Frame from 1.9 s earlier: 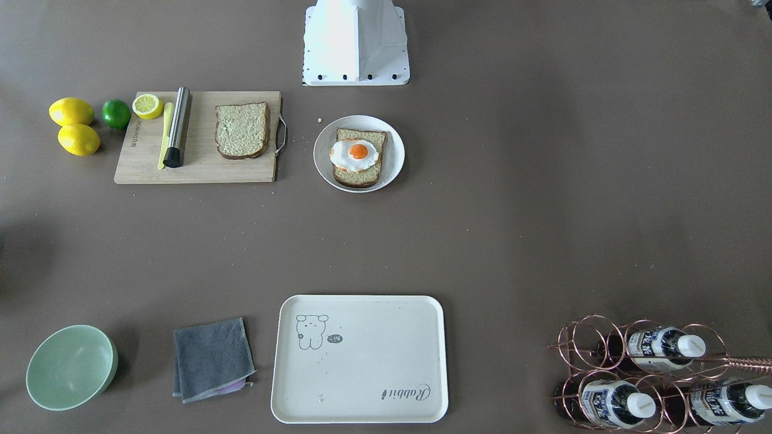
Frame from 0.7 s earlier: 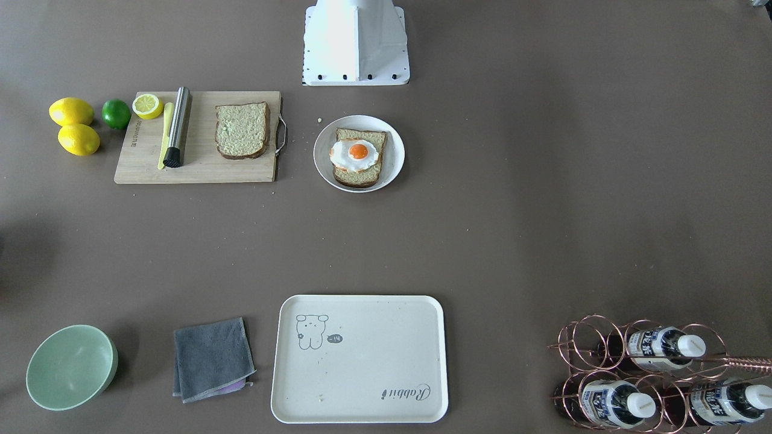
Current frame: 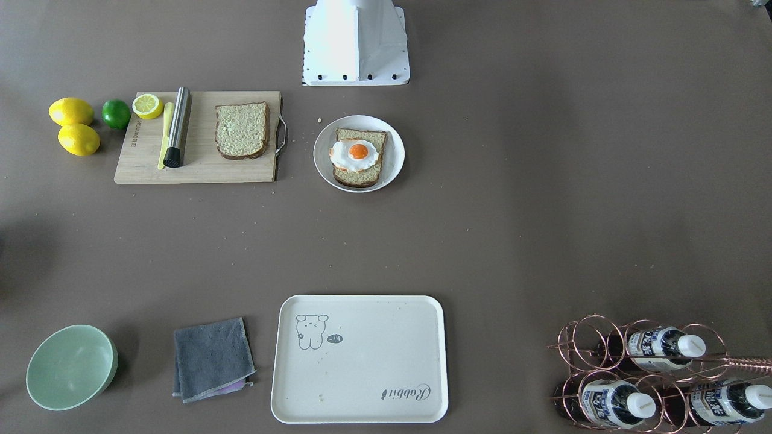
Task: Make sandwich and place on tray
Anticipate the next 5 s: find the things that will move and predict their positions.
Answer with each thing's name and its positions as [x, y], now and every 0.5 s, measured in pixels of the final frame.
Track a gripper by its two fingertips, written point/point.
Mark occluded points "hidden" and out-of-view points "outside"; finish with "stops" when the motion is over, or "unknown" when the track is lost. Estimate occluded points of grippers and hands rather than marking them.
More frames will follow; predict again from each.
robot's right gripper: outside outside outside [17, 139]/outside [91, 127]/[48, 147] [183, 127]/[145, 140] [221, 127]/[190, 136] [229, 132]/[204, 139] [230, 135]/[209, 139] stops

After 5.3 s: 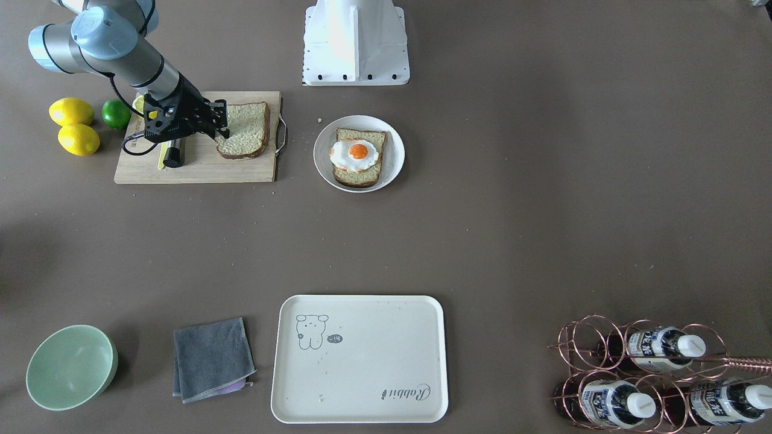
plain bread slice: [242, 130] [253, 131] [276, 132] [310, 133] [333, 136] [345, 140] [356, 144] stops
robot's left gripper: outside outside outside outside outside outside outside outside outside/[751, 113] [692, 145]/[651, 137] [573, 152]/[533, 142]
robot's right gripper: [228, 137]/[221, 138] [230, 134]/[227, 135] [257, 131]/[254, 132] [295, 133]/[292, 134] [320, 134]/[318, 135] [335, 142]/[333, 143] [342, 146]/[340, 147] [346, 146]/[334, 149] [346, 140]/[312, 149] [301, 149]/[266, 156] [252, 159]/[218, 164]

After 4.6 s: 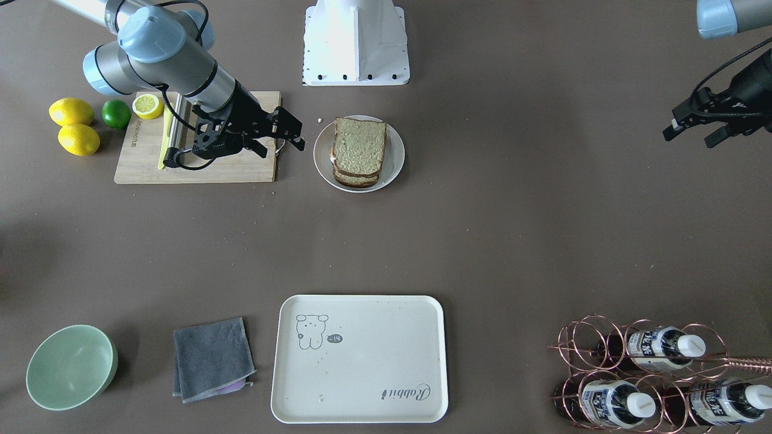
plain bread slice: [359, 146] [359, 146] [359, 146] [359, 146] [359, 146] [359, 146] [353, 148] [348, 159] [344, 201] [347, 227] [353, 319]
round white plate: [358, 154] [358, 154] [358, 154] [358, 154] [358, 154] [358, 154] [354, 156] [349, 166] [345, 208] [348, 235] [356, 325]
bread slice with fried egg: [358, 158] [358, 158] [358, 158] [358, 158] [358, 158] [358, 158] [354, 159] [349, 170] [345, 213] [348, 239] [355, 330]
robot's left gripper: [676, 147]/[636, 139] [560, 152]/[520, 143] [476, 150]/[437, 142] [437, 154]/[409, 148] [421, 160]/[397, 155] [412, 163]/[392, 159] [399, 160]/[397, 160] [392, 159]/[390, 159] [391, 201]/[389, 201] [404, 273]/[402, 273] [410, 320]/[408, 320]
robot's right gripper: [294, 150]/[260, 157] [244, 160]/[209, 166] [177, 166]/[141, 174] [114, 162]/[77, 171] [100, 160]/[63, 169] [99, 160]/[62, 169] [99, 160]/[61, 169] [99, 160]/[61, 169] [97, 159]/[59, 168] [93, 155]/[56, 163] [92, 152]/[54, 161]

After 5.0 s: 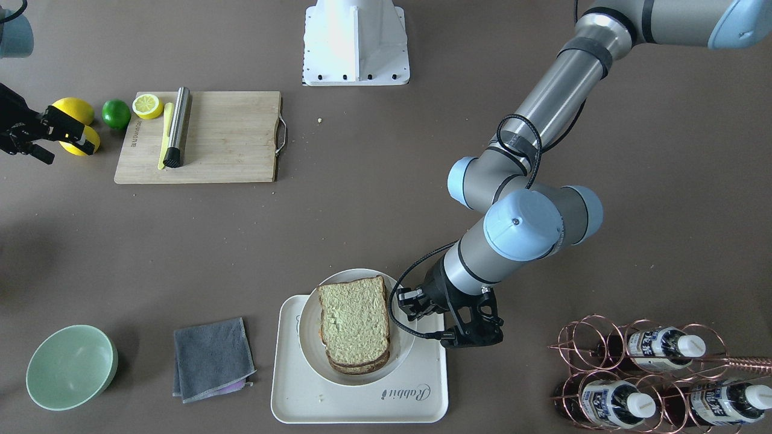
plain bread slice: [353, 321] [352, 328] [351, 335] [350, 341] [353, 344] [355, 347] stops
round white plate: [356, 327] [355, 334] [354, 341] [354, 347] [355, 349] stops
bread slice with fried egg: [355, 332] [354, 338] [353, 345] [352, 351] [355, 352] stops
robot's left gripper: [410, 321]/[408, 321] [413, 335]/[411, 335] [410, 338]/[408, 339] [406, 337]/[404, 338] [415, 339]/[402, 339] [435, 332]/[409, 333] [506, 287]/[478, 286] [593, 245]/[559, 237] [716, 201]/[678, 190] outside/[769, 137] outside
robot's right gripper: [92, 152]/[54, 161] [92, 153]/[54, 162] [94, 154]/[56, 163] [95, 155]/[57, 163] [94, 154]/[56, 162] [95, 153]/[58, 162] [92, 154]/[53, 164] [48, 160]/[4, 172] outside outside outside

